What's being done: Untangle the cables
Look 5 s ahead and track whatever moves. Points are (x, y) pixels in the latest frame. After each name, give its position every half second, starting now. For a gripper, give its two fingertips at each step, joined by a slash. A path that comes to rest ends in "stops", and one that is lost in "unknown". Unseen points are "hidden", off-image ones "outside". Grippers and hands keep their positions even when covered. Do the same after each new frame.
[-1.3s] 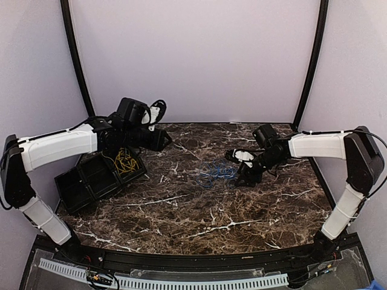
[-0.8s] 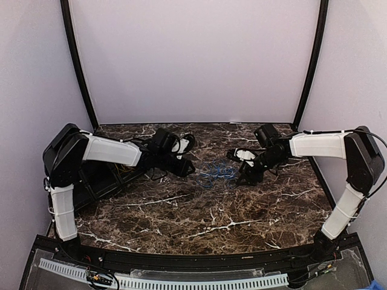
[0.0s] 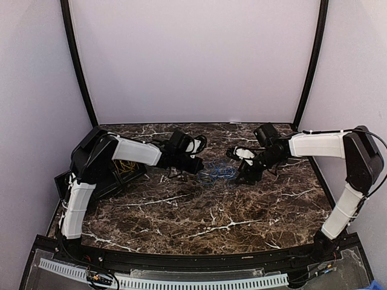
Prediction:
blue cable: (215, 174) (192, 132) (170, 91) (152, 63) (156, 99) (119, 132) (119, 136) (121, 138) (119, 138) (111, 134) (101, 134)
blue cable: (223, 171) (226, 169) (229, 167) (232, 166) (235, 166) stops
thin dark grey cable: (216, 185) (219, 183) (221, 181) (223, 180) stops
robot's left gripper: (203, 168)/(203, 168) (201, 140)/(201, 141) (175, 93)/(176, 93) (114, 23)/(115, 23) (120, 51)/(121, 51) (111, 93)/(112, 93) (86, 113)/(87, 113) (101, 111)/(102, 111) (100, 97)/(100, 97) (92, 99)/(93, 99) (82, 96)/(83, 96)
robot's right gripper: (236, 182)/(239, 171) (229, 178)/(230, 178) (224, 166)/(225, 166) (236, 172)/(239, 168) (242, 175)/(250, 165) (246, 169)/(255, 153) (249, 181)/(257, 165) (249, 181)/(257, 165) (249, 183)/(257, 167) stops

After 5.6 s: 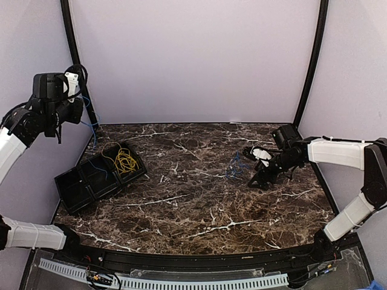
blue cable: (94, 136) (98, 155) (98, 169) (98, 178) (102, 181) (103, 182) (101, 182) (101, 182) hidden hidden hidden
robot's left gripper: (75, 102)/(75, 102) (81, 130)/(82, 130) (82, 150)/(82, 150) (81, 163)/(82, 163) (91, 171)/(92, 171) (93, 176)/(93, 176) (84, 168)/(93, 168) (110, 135)/(120, 136) (173, 161)/(182, 166) (194, 182)/(202, 188) (200, 179)/(209, 186)
robot's right gripper: (249, 185)/(256, 170) (249, 186)/(256, 170) (249, 188)/(256, 172) (249, 190)/(255, 174) (249, 192)/(255, 176) (249, 194)/(255, 178) (249, 188)/(256, 172) (249, 145)/(262, 131) (238, 160)/(247, 153) (237, 159)/(241, 157) (238, 160)/(239, 160)

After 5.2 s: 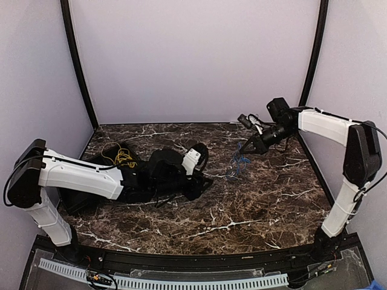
blue cable: (238, 162) (230, 176) (230, 166) (239, 142) (236, 160) (236, 169) (235, 174) (225, 171) (174, 144) (108, 153) (97, 168)
thin dark grey cable: (226, 179) (223, 188) (221, 194) (217, 201) stops
thin dark grey cable: (233, 177) (228, 187) (226, 193) (224, 202) stops
robot's left gripper: (203, 175)/(212, 182) (214, 163)/(224, 172) (222, 184)/(226, 187) (204, 184)/(209, 187) (187, 152)/(198, 157) (207, 143)/(217, 154) (229, 152)/(235, 161) (227, 150)/(228, 150) (163, 118)/(163, 119) (96, 132)/(97, 132) (78, 145)/(79, 145)
robot's right gripper: (240, 153)/(240, 152) (229, 173)/(229, 173) (232, 152)/(232, 152) (246, 127)/(245, 127) (242, 144)/(241, 143) (241, 152)/(240, 152) (240, 159)/(240, 159) (241, 167)/(235, 159) (253, 177)/(251, 165) (250, 184)/(250, 173) (250, 186)/(250, 174)

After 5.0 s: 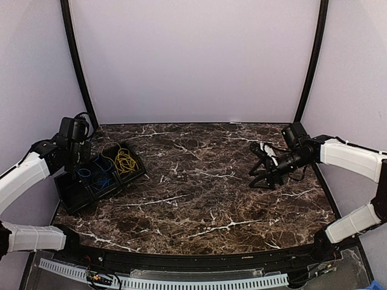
blue cable: (97, 169) (99, 177) (100, 177) (100, 178) (101, 176) (100, 173) (100, 173) (100, 173) (100, 173) hidden (100, 173)
thin dark grey cable: (216, 201) (216, 201) (216, 201) (216, 201) (216, 201) (216, 201) (216, 201) (217, 201) (220, 199) (215, 186) (198, 176)
thin dark grey cable: (224, 202) (224, 202) (224, 202) (224, 202) (224, 202) (224, 202) (224, 202) (225, 201) (226, 193) (228, 185) (235, 172)
robot's left gripper: (79, 147)/(79, 147) (89, 155)/(90, 155) (90, 158)/(91, 158) (92, 170)/(96, 169) (83, 156)/(94, 155) (136, 134)/(146, 136) (197, 195)/(204, 202) (202, 192)/(209, 200) (212, 185)/(221, 193) (211, 170)/(211, 170) (192, 161)/(192, 162)
robot's right gripper: (250, 186)/(250, 174) (251, 186)/(251, 174) (251, 187)/(251, 175) (251, 187)/(251, 175) (251, 188)/(252, 177) (248, 191)/(250, 182) (234, 206)/(235, 198) (233, 195)/(233, 194) (231, 181)/(231, 181) (233, 174)/(232, 174) (239, 163)/(239, 163)

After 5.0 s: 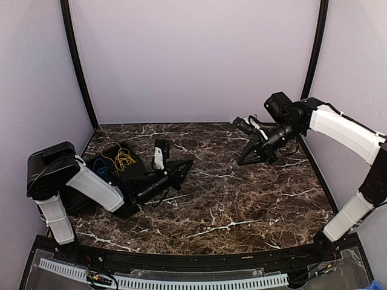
thin dark grey cable: (199, 176) (186, 181) (171, 174) (128, 134) (96, 136) (82, 158) (68, 134) (66, 156) (67, 174) (69, 184) (70, 189)
thin dark grey cable: (233, 175) (268, 117) (271, 117) (274, 140) (269, 154) (266, 157) (265, 159) (264, 159) (264, 160) stops
robot's left gripper: (192, 162)/(192, 162) (180, 173)/(180, 174) (169, 173)/(170, 173) (113, 122)/(114, 122) (83, 127)/(83, 126) (78, 148)/(79, 148) (55, 126)/(55, 126) (53, 138)/(54, 138) (60, 153)/(60, 153) (63, 158)/(64, 158) (70, 180)/(70, 180)
robot's right gripper: (239, 164)/(239, 163) (272, 112)/(272, 111) (276, 104)/(277, 104) (279, 134)/(279, 134) (275, 147)/(275, 147) (271, 150)/(271, 150) (269, 152)/(270, 152) (268, 153)/(269, 153) (268, 154)/(268, 153) (267, 157)/(267, 157) (267, 158)/(267, 158)

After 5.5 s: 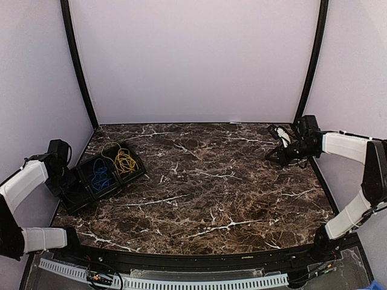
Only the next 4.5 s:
thin dark grey cable: (262, 163) (255, 162) (243, 161) (238, 153) (234, 154) (228, 159) (165, 169) (91, 180) (70, 185) (73, 187)
robot's left gripper: (60, 191)/(68, 184) (57, 154)/(68, 143) (131, 136)/(140, 137) (209, 161)/(220, 176) (231, 156)/(242, 169) (229, 153)/(230, 154) (157, 127)/(158, 127) (82, 143)/(83, 142) (58, 154)/(59, 154) (66, 160)/(67, 159)
robot's right gripper: (266, 157)/(266, 157) (265, 157)/(265, 156) (247, 153)/(247, 152) (241, 138)/(241, 138) (241, 139)/(241, 139) (242, 141)/(240, 136) (253, 166)/(257, 158) (253, 170)/(256, 161) (253, 170)/(256, 161) (253, 173)/(256, 164)

